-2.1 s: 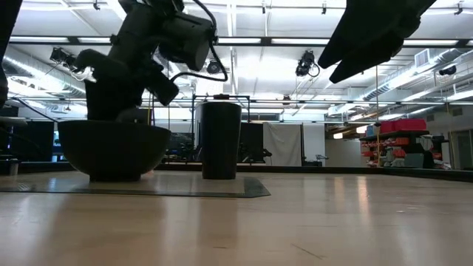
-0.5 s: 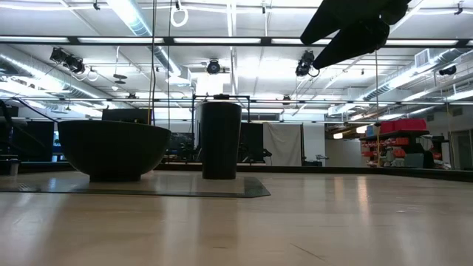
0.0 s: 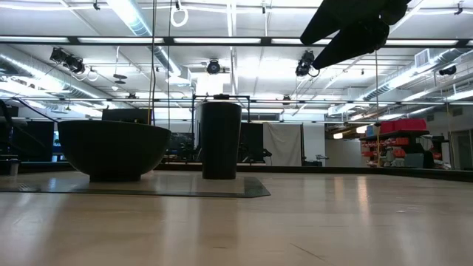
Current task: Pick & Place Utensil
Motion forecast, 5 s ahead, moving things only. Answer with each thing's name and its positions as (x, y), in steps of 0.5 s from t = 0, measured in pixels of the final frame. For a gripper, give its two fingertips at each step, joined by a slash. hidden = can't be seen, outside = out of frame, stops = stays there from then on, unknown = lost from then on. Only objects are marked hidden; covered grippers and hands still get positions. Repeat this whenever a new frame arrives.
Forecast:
black plastic utensil: hidden hidden hidden (15, 26) (75, 47) (90, 108) (91, 112) (92, 117) (93, 120) (88, 125) (76, 132)
robot's left gripper: outside outside outside outside (92, 57)/(91, 56) (103, 108)/(102, 108) (111, 123)/(110, 123) (116, 124)/(115, 124) stops
robot's right gripper: (301, 45)/(313, 67) (300, 44)/(313, 68) (301, 45)/(313, 68) (292, 30)/(303, 57) stops

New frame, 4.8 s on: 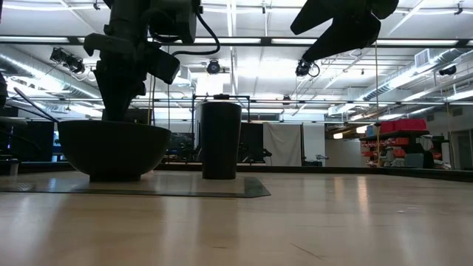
pink straw: hidden hidden hidden hidden hidden hidden hidden (189, 50) (211, 57) (232, 68) (227, 88)
robot's left gripper: (117, 124)/(115, 123) (131, 102)/(131, 102) (144, 124)/(153, 124) (129, 155)/(145, 155) (123, 173)/(136, 173) (120, 170)/(120, 170) (129, 138)/(130, 138) (179, 62)/(180, 61) (222, 37)/(222, 36) (231, 69)/(231, 69) (226, 69)/(231, 68)
robot's right gripper: (291, 34)/(304, 60) (290, 33)/(304, 60) (286, 34)/(304, 58) (287, 34)/(304, 59) (288, 34)/(305, 60) (294, 29)/(308, 56) (301, 21)/(313, 50) (294, 21)/(308, 50) (279, 11)/(298, 41) stops

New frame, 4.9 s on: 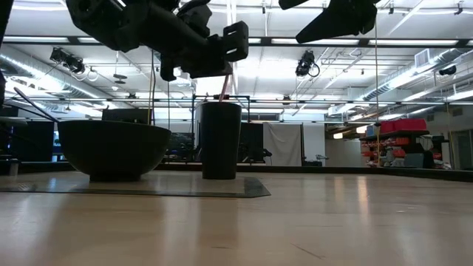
pink straw: (227, 80) (226, 118) stops
robot's left gripper: (225, 69)/(229, 68) (225, 42)/(233, 37) (182, 10)/(182, 3) (165, 20)/(164, 18) (130, 7)/(130, 7) (132, 36)/(132, 35) (126, 31)/(126, 31) (132, 60)/(131, 59) stops
robot's right gripper: (280, 8)/(296, 40) outside/(294, 38) outside outside outside (379, 10)/(379, 10) (392, 13)/(391, 13) (364, 63)/(363, 64) stops

